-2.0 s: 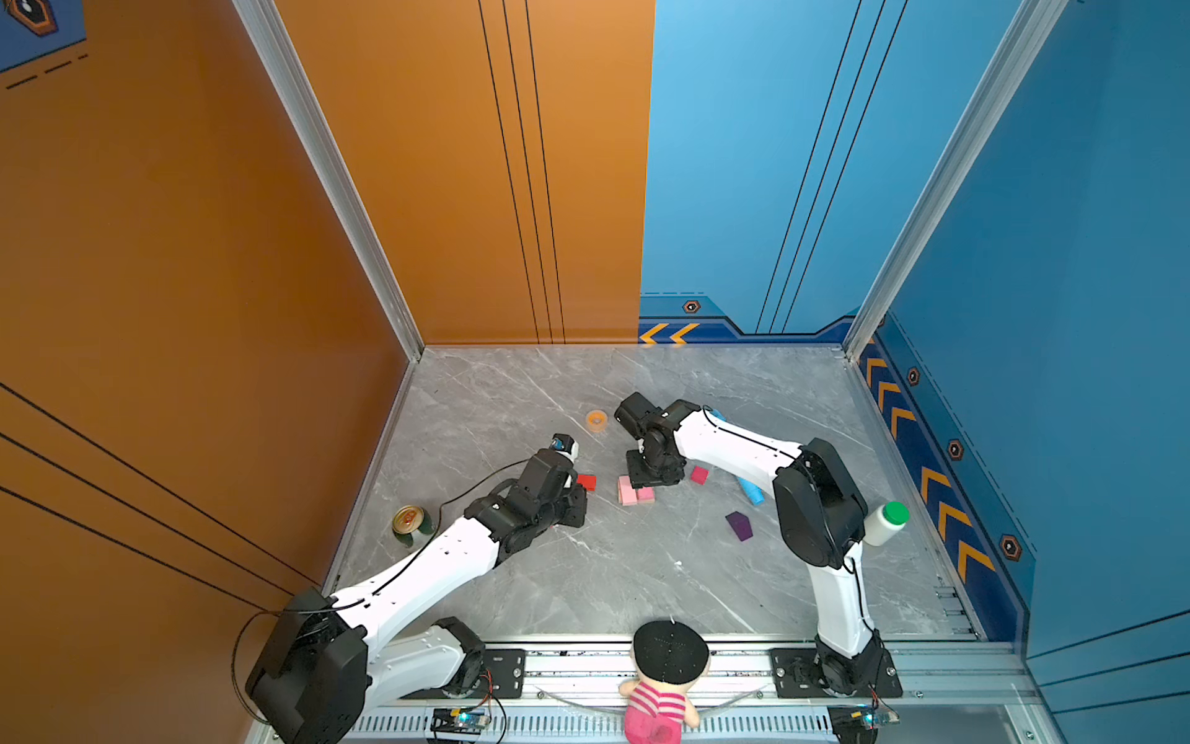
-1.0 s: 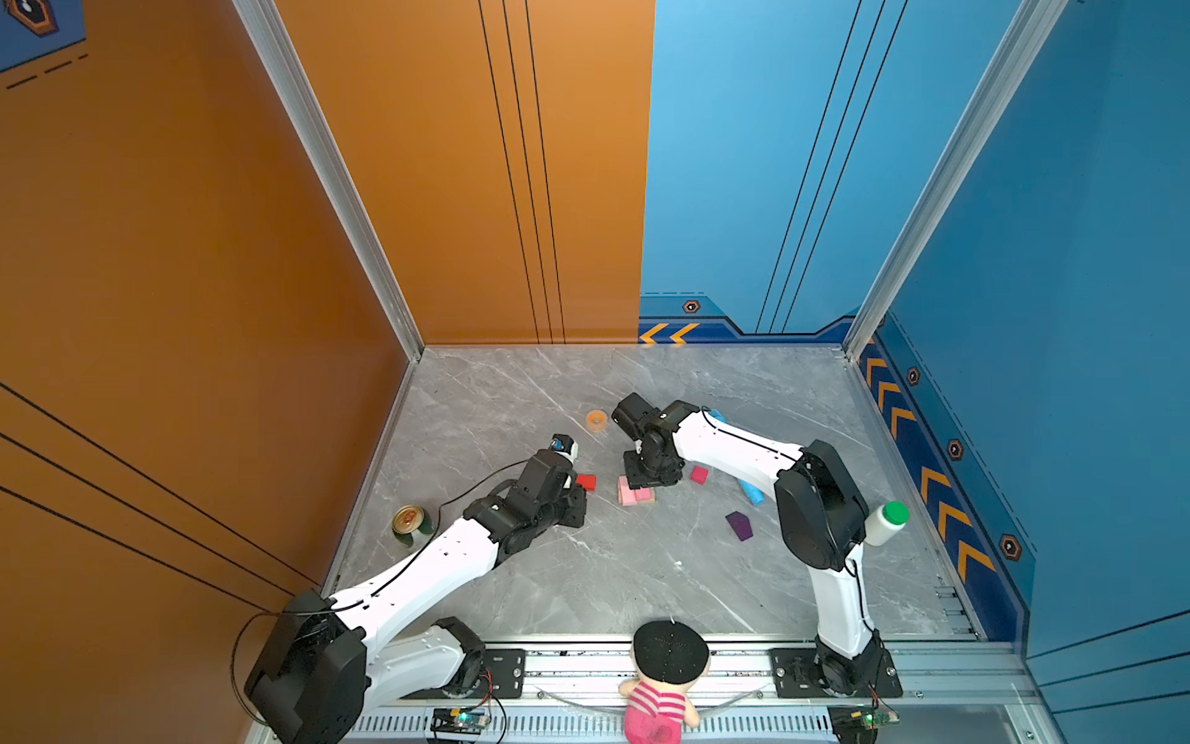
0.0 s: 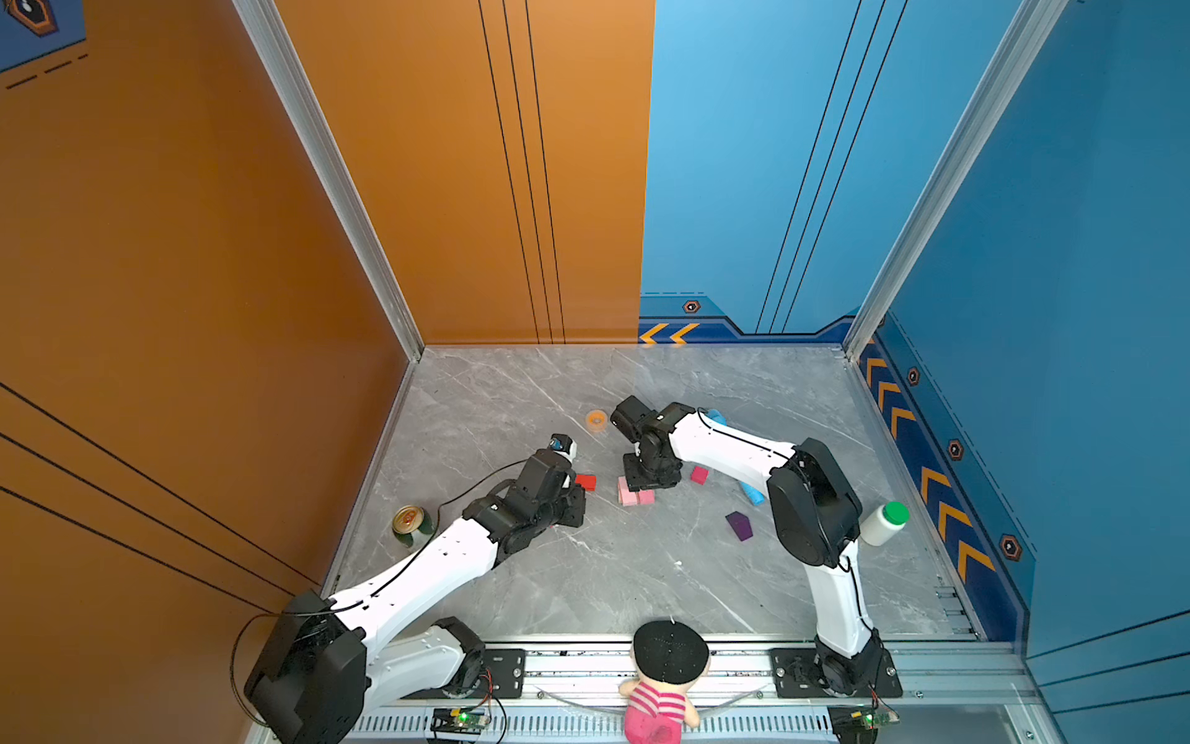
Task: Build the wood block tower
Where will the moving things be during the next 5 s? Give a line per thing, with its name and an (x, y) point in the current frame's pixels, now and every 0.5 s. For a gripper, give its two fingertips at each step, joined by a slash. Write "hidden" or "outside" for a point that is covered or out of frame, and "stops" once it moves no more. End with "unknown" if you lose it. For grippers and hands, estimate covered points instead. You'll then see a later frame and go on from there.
robot's left gripper: (573, 492)/(583, 494) (575, 493)/(585, 495) (604, 488)/(606, 488) (615, 488)/(615, 488) stops
robot's right gripper: (634, 487)/(655, 484) (632, 476)/(655, 474) (657, 472)/(657, 472) (656, 475)/(657, 475) (655, 480)/(655, 480) stops

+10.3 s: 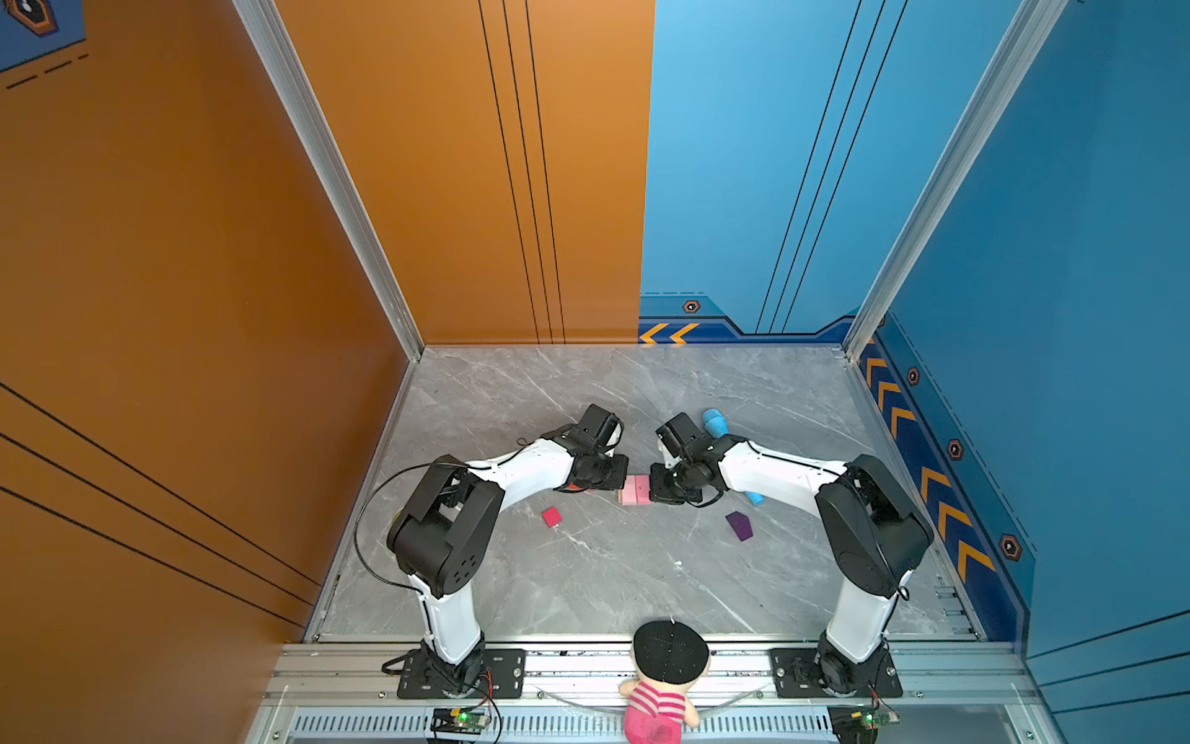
robot's left gripper: (619, 479)/(619, 479) (619, 479)/(619, 479) (619, 478)/(619, 478) (604, 466)/(613, 467) (549, 506)/(576, 507) (534, 525)/(564, 522) (536, 521)/(563, 513) (540, 520)/(562, 512) stops
robot's right gripper: (653, 496)/(654, 496) (652, 496)/(653, 496) (652, 497)/(653, 497) (659, 489)/(660, 489) (677, 483)/(680, 483) (694, 487)/(698, 488) stops

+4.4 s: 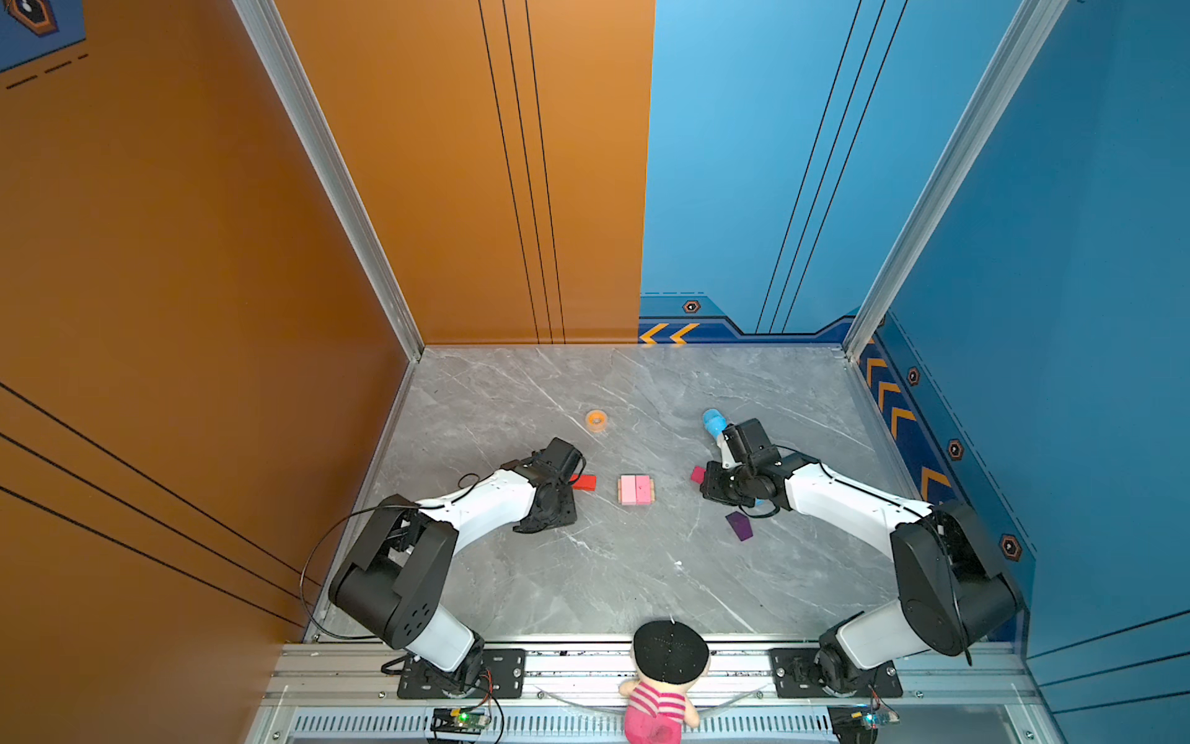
robot's left gripper: (545, 521)/(565, 516) (548, 524)/(563, 521) (567, 505)/(580, 503) (610, 474)/(624, 475) (628, 482)/(641, 483) (627, 483)/(641, 483) (625, 488)/(638, 488) (623, 490)/(638, 490) (622, 489)/(640, 490) (621, 478)/(642, 479) (609, 461)/(631, 461)

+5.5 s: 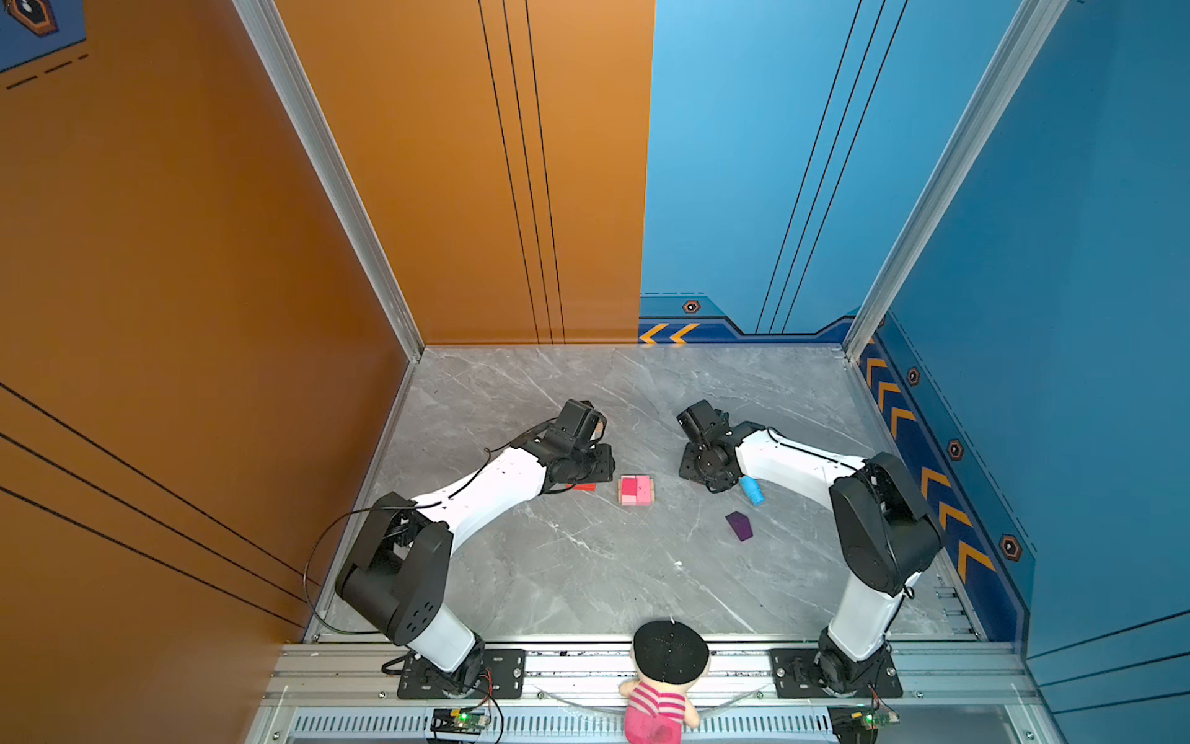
robot's right gripper: (688, 469)/(709, 476) (692, 472)/(712, 478) (693, 473)/(706, 477) (687, 476)/(699, 479) (667, 477)/(679, 479) (649, 485)/(661, 485) (644, 488)/(656, 489) stops

